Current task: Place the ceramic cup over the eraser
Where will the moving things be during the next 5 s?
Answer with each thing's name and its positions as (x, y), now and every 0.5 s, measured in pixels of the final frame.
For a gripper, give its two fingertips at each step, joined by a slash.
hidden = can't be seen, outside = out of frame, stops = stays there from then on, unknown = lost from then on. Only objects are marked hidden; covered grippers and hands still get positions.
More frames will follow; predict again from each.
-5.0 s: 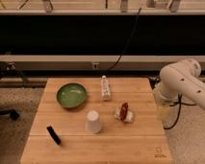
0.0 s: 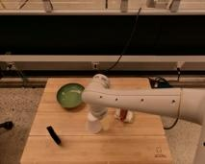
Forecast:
robot's right gripper: (105, 130)/(91, 112) (104, 130)/(89, 113) (103, 131)/(88, 114) (101, 131)/(86, 115) (100, 132)/(85, 116) (100, 132)/(84, 116) (100, 132)/(84, 117) (100, 133)/(84, 118) (100, 133)/(83, 118) (99, 132)/(84, 119) (99, 132)/(84, 119)

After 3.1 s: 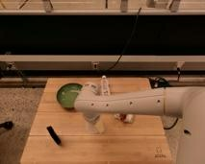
white ceramic cup: (94, 122) (94, 122) (94, 122) (94, 123) (93, 123) (91, 121) (89, 119) (86, 118) (84, 116) (81, 114) (80, 113)
robot's right gripper: (100, 132)/(84, 117) (100, 133)/(84, 118) (100, 133)/(83, 118) (99, 132)/(84, 119) (98, 130)/(85, 119) (93, 126)/(89, 123) (87, 123)/(85, 122) (81, 123)/(80, 122) (75, 124)/(73, 123) (69, 125)/(68, 125) (68, 126)/(66, 125)

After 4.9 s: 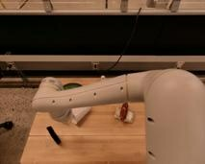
white ceramic cup: (79, 113) (80, 113) (80, 113) (80, 113) (79, 113) (80, 113) (80, 113) (79, 113) (79, 114) (78, 115) (79, 118)
robot's right gripper: (69, 125)/(67, 125) (70, 126)/(65, 124) (77, 118)/(60, 114) (87, 113)/(66, 105) (91, 113)/(72, 105) (96, 113)/(78, 104) (99, 114)/(82, 105) (99, 115)/(82, 106) (98, 116)/(81, 108) (95, 119)/(79, 110) (90, 118)/(83, 113)

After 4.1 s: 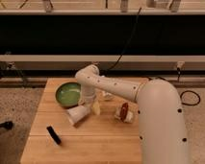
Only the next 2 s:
white ceramic cup: (78, 114) (78, 116) (79, 118) (78, 117) (82, 108)
robot's right gripper: (97, 116)/(80, 108) (94, 120)/(80, 111) (89, 117)/(84, 114) (85, 111)/(84, 110) (82, 104)/(81, 103)

